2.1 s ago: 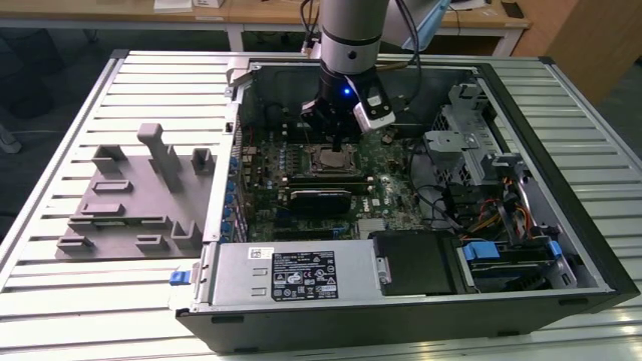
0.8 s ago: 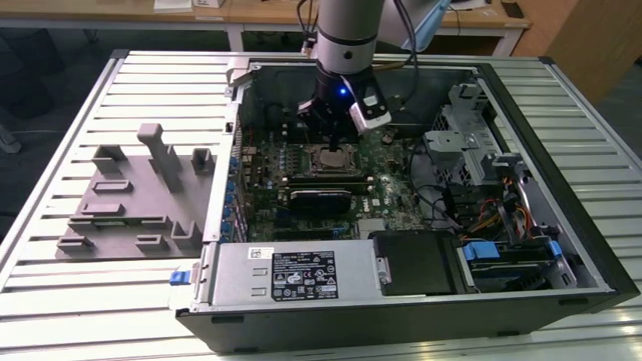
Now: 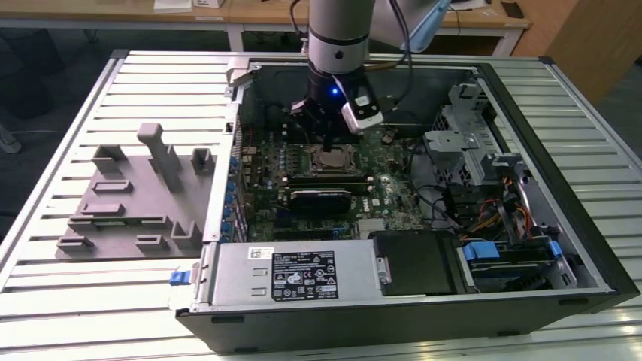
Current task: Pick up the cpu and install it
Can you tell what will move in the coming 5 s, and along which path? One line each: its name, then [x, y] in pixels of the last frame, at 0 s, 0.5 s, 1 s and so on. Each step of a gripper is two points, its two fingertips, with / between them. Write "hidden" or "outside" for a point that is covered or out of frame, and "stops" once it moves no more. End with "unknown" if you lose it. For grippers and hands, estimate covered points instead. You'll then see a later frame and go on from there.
gripper: [328, 149]/[327, 149] [324, 149]/[324, 149] [320, 149]/[319, 149] [314, 149]/[314, 149] [306, 149]/[305, 149] [301, 149]/[301, 149] [301, 147]/[300, 147] [301, 144]/[300, 144] stops

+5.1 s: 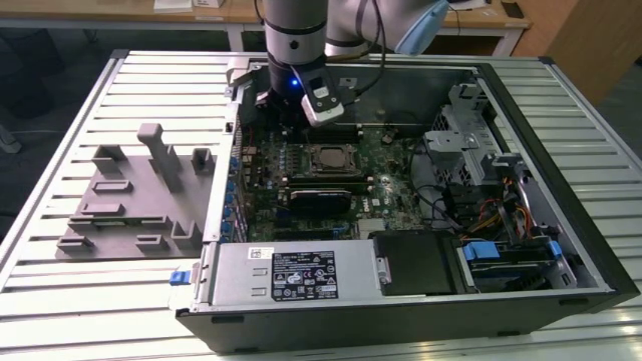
metal CPU socket lever: [305, 136] [305, 136] [305, 136] [305, 136] [305, 136] [305, 136] [305, 136] [306, 136] [307, 135] [315, 137] [324, 138]
gripper: [298, 140]/[298, 140] [297, 137]/[296, 137] [294, 134]/[294, 134] [293, 130]/[292, 130] [292, 127]/[292, 127] [292, 122]/[292, 122] [292, 119]/[292, 119] [293, 119]/[293, 119] [298, 119]/[298, 119] [306, 119]/[305, 119] [312, 119]/[312, 119]

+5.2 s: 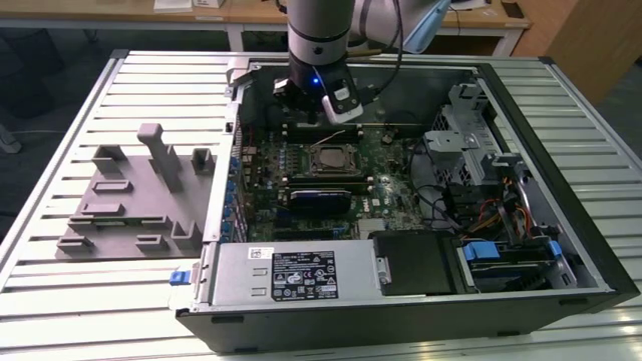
gripper: [313, 120]/[312, 120] [313, 120]/[312, 120] [316, 121]/[315, 121] [319, 123]/[319, 123] [320, 124]/[320, 124] [321, 126]/[321, 126] [323, 128]/[322, 128] [324, 129]/[324, 129] [326, 131]/[326, 131] stops

